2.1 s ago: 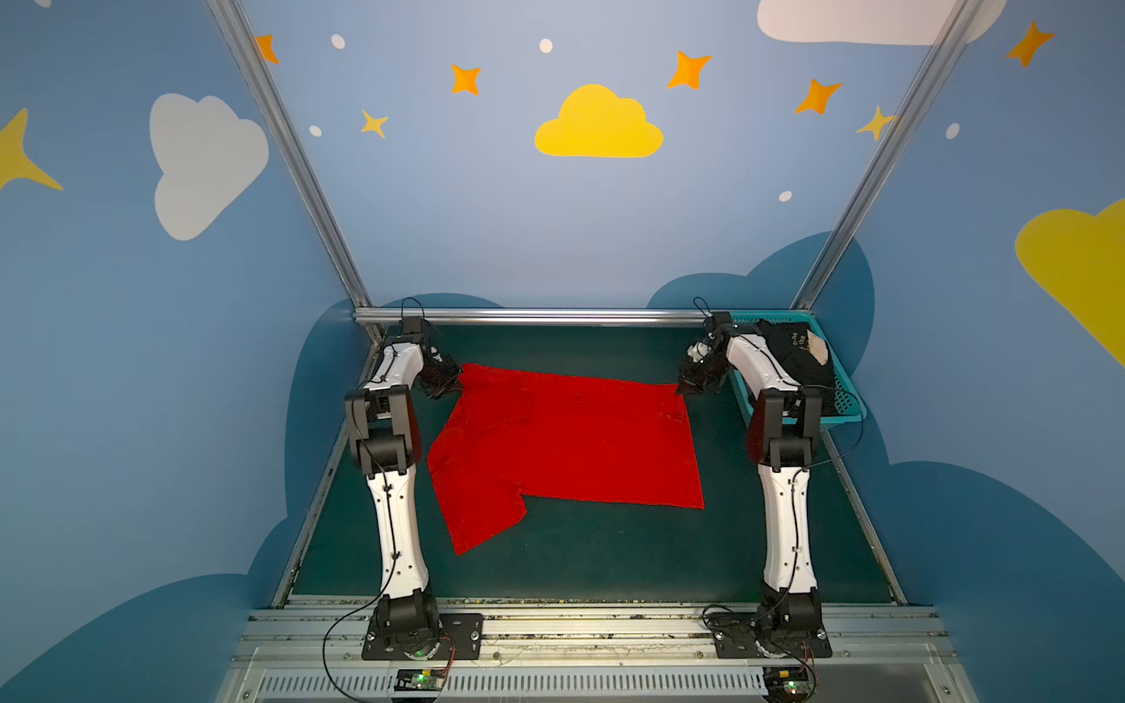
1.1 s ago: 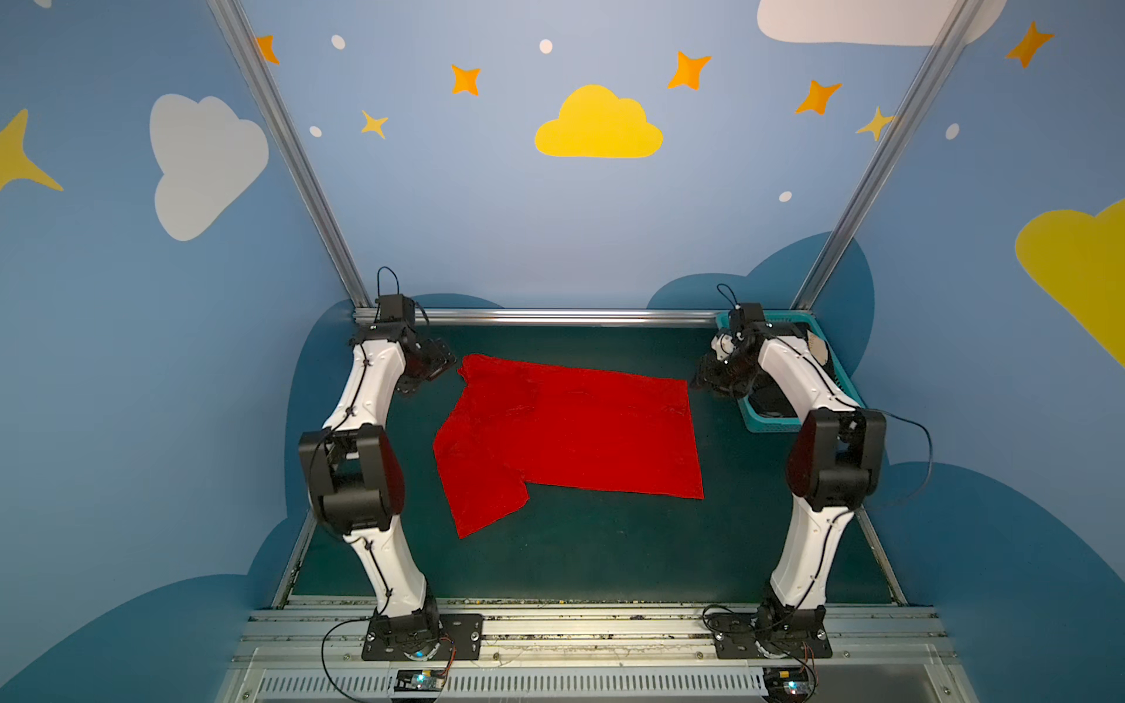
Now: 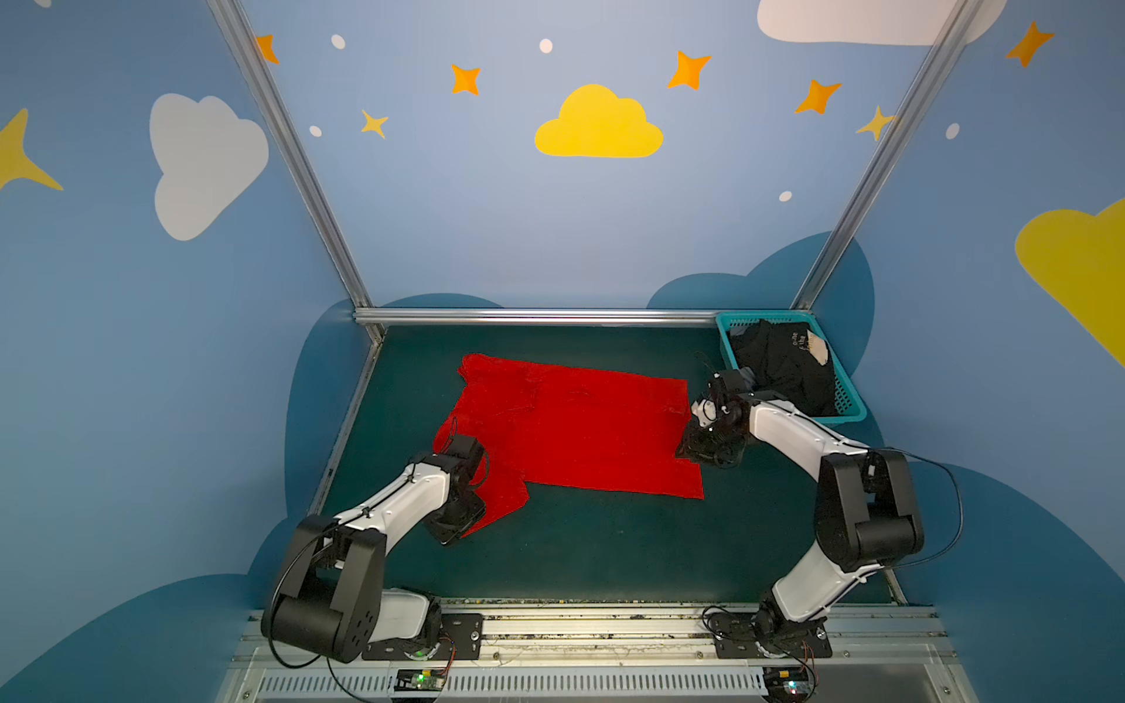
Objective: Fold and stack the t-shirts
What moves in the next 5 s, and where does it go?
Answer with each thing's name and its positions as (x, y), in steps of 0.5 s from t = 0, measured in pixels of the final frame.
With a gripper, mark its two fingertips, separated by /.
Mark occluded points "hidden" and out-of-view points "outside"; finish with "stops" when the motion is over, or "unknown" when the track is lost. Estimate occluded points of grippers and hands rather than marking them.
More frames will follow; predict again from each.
red t-shirt: (557, 432) (557, 432) (557, 432) (557, 432) (557, 431) (560, 423) (564, 413) (567, 406) stops
left gripper: (466, 534)/(485, 515) (471, 529)/(489, 506) (473, 527)/(490, 506) (476, 522)/(489, 508) (479, 514)/(484, 508) (479, 468)/(483, 465) (478, 409)/(482, 406) (479, 385)/(482, 381) (480, 369)/(483, 366) (480, 369)/(486, 364) (480, 381)/(497, 367)
right gripper: (687, 460)/(675, 453) (689, 464)/(677, 457) (705, 490)/(694, 482) (699, 496)/(692, 487) (694, 489)/(690, 484) (692, 460)/(689, 457) (691, 424)/(689, 420) (690, 410)/(689, 406) (689, 404)/(687, 401) (688, 401)/(686, 397) (689, 399)/(679, 394)

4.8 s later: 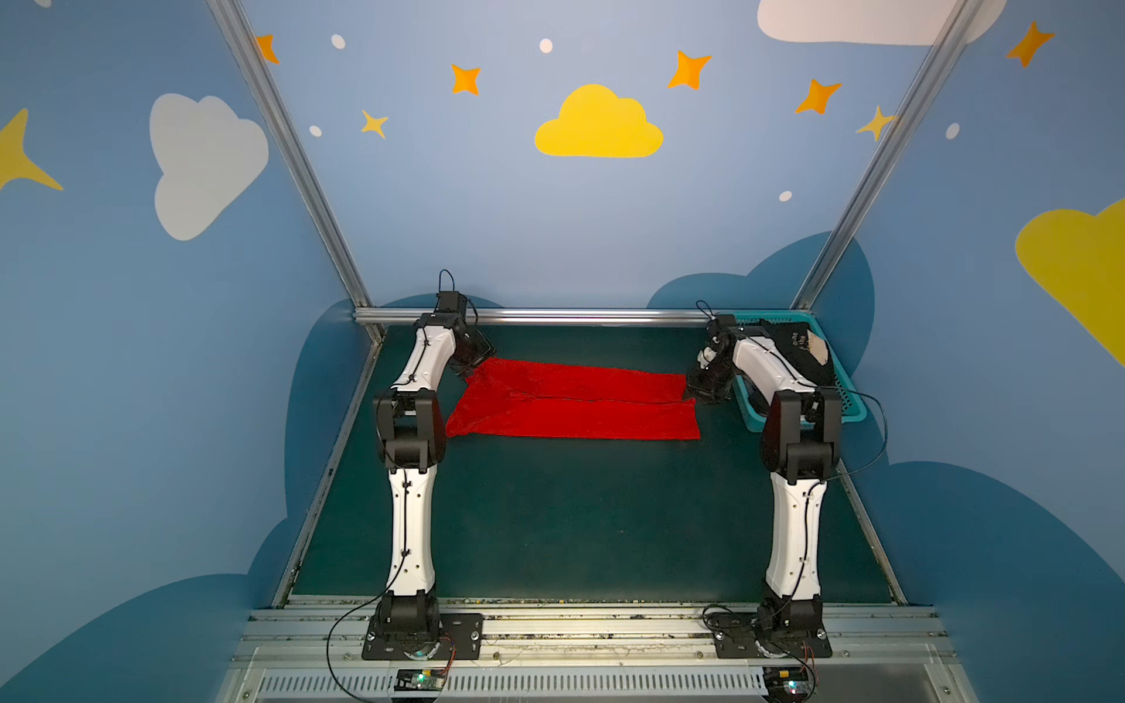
red t-shirt: (569, 402) (569, 402) (570, 402) (572, 400) (573, 399) (577, 405) (582, 412) (592, 427) (602, 443) stops
left gripper: (475, 371)/(492, 357) (492, 403)/(507, 388) (504, 407)/(517, 394) (515, 380)/(527, 369) (520, 362)/(532, 350) (519, 370)/(530, 359) (520, 381)/(529, 373) (542, 378)/(551, 371) (578, 380)/(587, 372) (588, 379)/(598, 369) (582, 416)/(593, 406)
right gripper: (691, 399)/(682, 394) (684, 400)/(673, 394) (680, 402)/(668, 395) (679, 404)/(666, 397) (669, 382)/(658, 374) (668, 394)/(658, 386) (671, 422)/(662, 414) (652, 481)/(641, 474) (621, 531)/(608, 525) (609, 528)/(595, 523) (621, 528)/(608, 523)

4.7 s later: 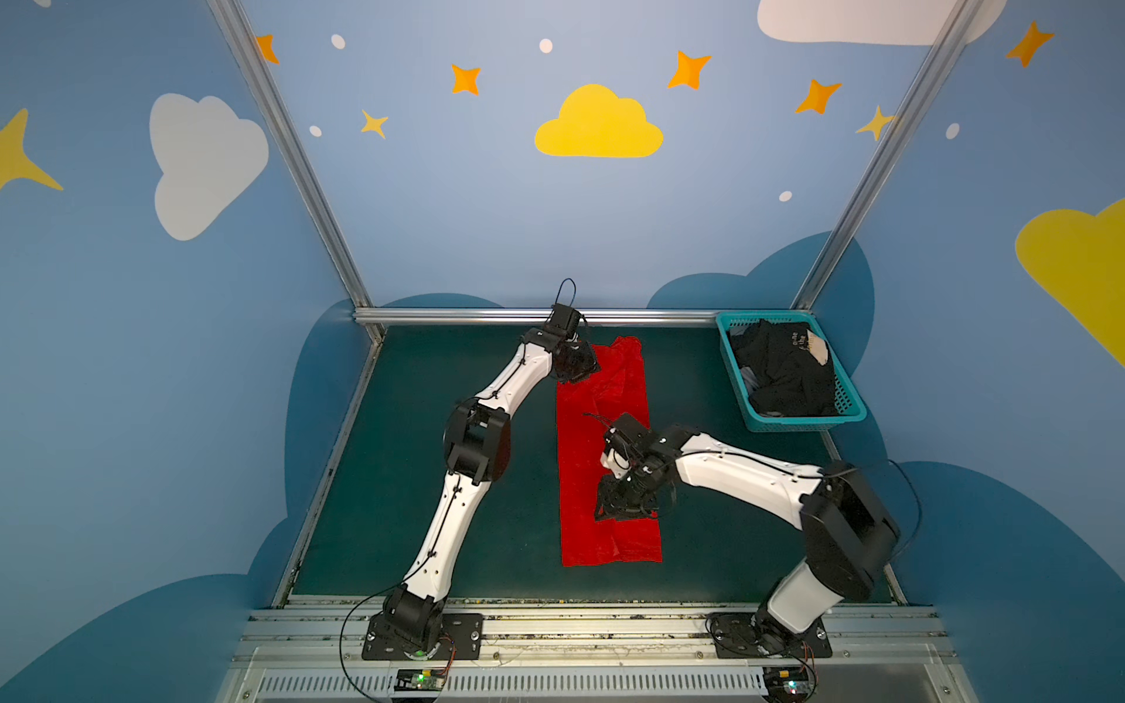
red t-shirt: (605, 448) (605, 448) (605, 448) (605, 448) (604, 449) (603, 449) (602, 434) (601, 421) (600, 414) stops
left gripper: (587, 376)/(598, 366) (578, 443)/(589, 433) (569, 510)/(581, 500) (569, 542)/(582, 531) (566, 553)/(575, 543) (565, 547)/(569, 544) (563, 507)/(566, 503) (561, 469)/(564, 465) (561, 439)/(564, 436) (561, 409)/(564, 406) (556, 405)/(560, 399)
right gripper: (608, 520)/(594, 515) (630, 534)/(617, 529) (652, 547)/(639, 542) (659, 552)/(647, 547) (659, 553)/(650, 547) (658, 544)/(654, 541) (660, 508)/(656, 504) (660, 472)/(656, 469) (653, 444)/(651, 440) (647, 415)/(645, 411) (646, 409)/(641, 404)

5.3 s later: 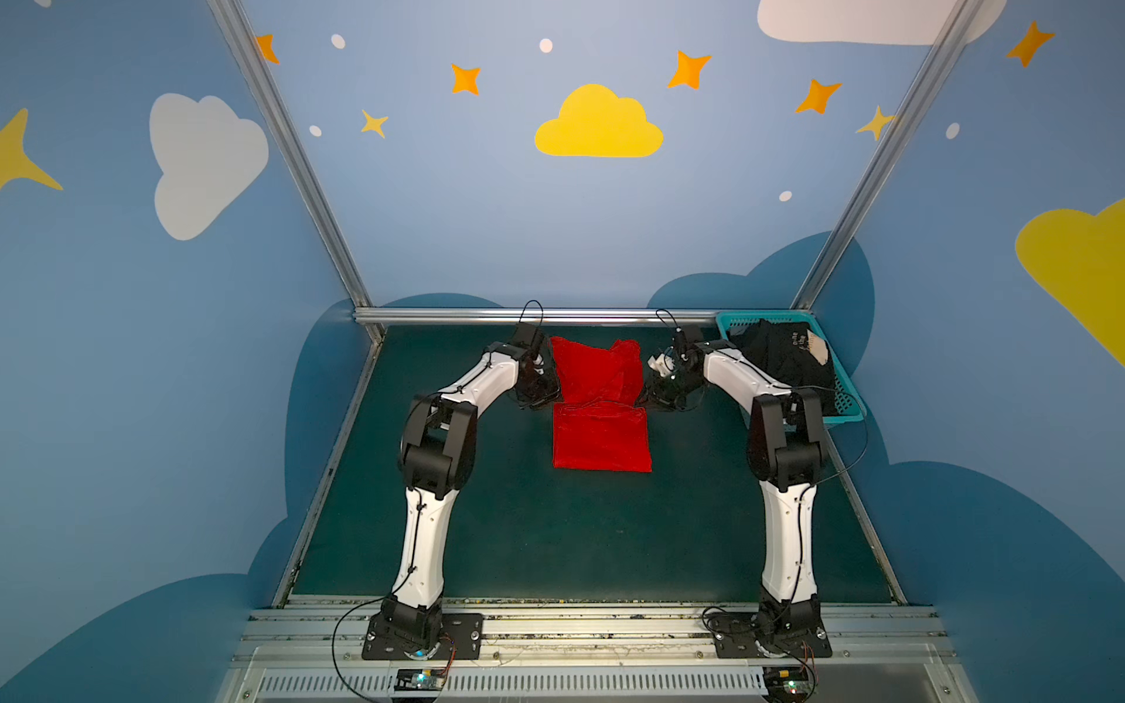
red t-shirt: (599, 406) (599, 406) (599, 406) (599, 406) (599, 406) (599, 406) (599, 406) (599, 406) (599, 413) (603, 449) (605, 438)
left gripper: (550, 404)/(557, 394) (541, 404)/(552, 390) (563, 430)/(572, 418) (564, 403)/(573, 391) (549, 397)/(559, 385) (554, 445)/(564, 434) (556, 464)/(566, 453) (559, 462)/(563, 457) (559, 467)/(562, 464) (560, 506)/(564, 503) (565, 472)/(568, 468)
right gripper: (649, 408)/(640, 401) (657, 408)/(645, 399) (636, 425)/(626, 418) (637, 398)/(627, 393) (657, 407)/(645, 400) (654, 448)/(640, 439) (651, 464)/(638, 457) (647, 464)/(640, 459) (647, 472)/(643, 469) (657, 512)/(654, 508) (665, 480)/(662, 476)

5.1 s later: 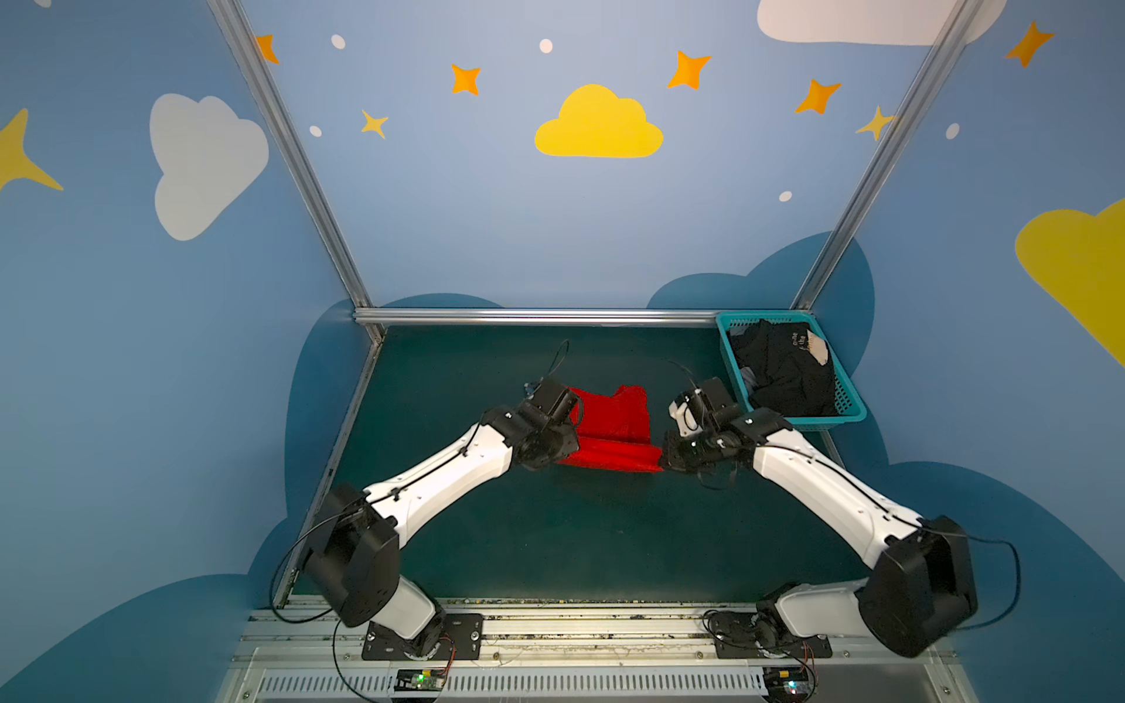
red t-shirt: (605, 431) (599, 421) (599, 409) (599, 407) (599, 406) (599, 403) (599, 404) (599, 404) (599, 404) (599, 404) (585, 402)
left gripper: (566, 457)/(569, 453) (567, 401)/(571, 398) (562, 380)/(568, 376) (557, 375)/(568, 366) (573, 393)/(587, 380) (576, 378)/(589, 368) (568, 376)/(580, 367) (560, 367)/(573, 356) (558, 370)/(572, 358) (563, 394)/(577, 383) (552, 400)/(560, 394)
right gripper: (666, 466)/(663, 462) (655, 410)/(651, 406) (653, 388)/(648, 384) (665, 378)/(655, 371) (652, 397)/(640, 389) (638, 384)/(627, 377) (639, 380)/(627, 372) (655, 380)/(643, 371) (661, 387)/(648, 378) (647, 405)/(633, 396) (642, 412)/(628, 404)

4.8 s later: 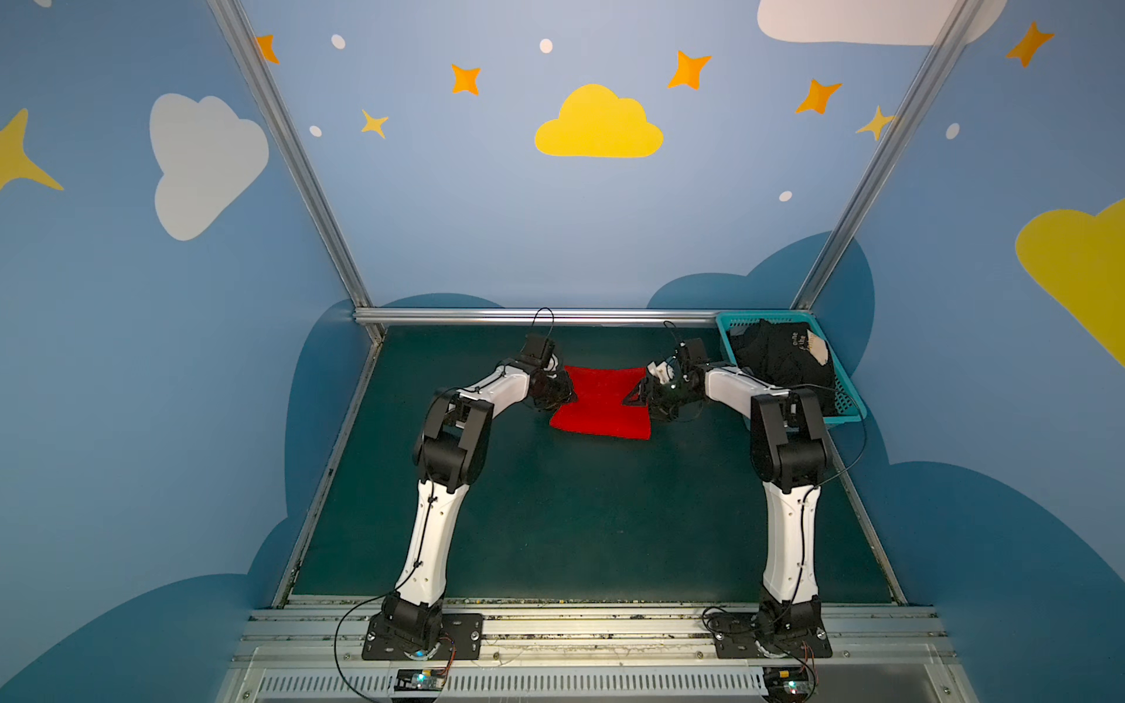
red t-shirt: (599, 402) (564, 401) (498, 389) (439, 378) (425, 369) stops
left gripper: (564, 402)/(575, 395) (533, 397)/(538, 392) (472, 385)/(478, 380) (418, 373)/(424, 368) (409, 367)/(414, 362) (407, 368)/(417, 359) (407, 348)/(420, 337) (419, 348)/(461, 341) (404, 393)/(479, 389) (399, 433)/(475, 427) (396, 448)/(468, 442)
right gripper: (638, 408)/(624, 401) (649, 418)/(635, 409) (654, 416)/(640, 408) (658, 413)/(644, 405) (650, 415)/(636, 407) (645, 419)/(631, 412) (648, 418)/(634, 410) (687, 415)/(677, 398) (719, 433)/(722, 409) (715, 446)/(722, 422) (712, 452)/(717, 429)

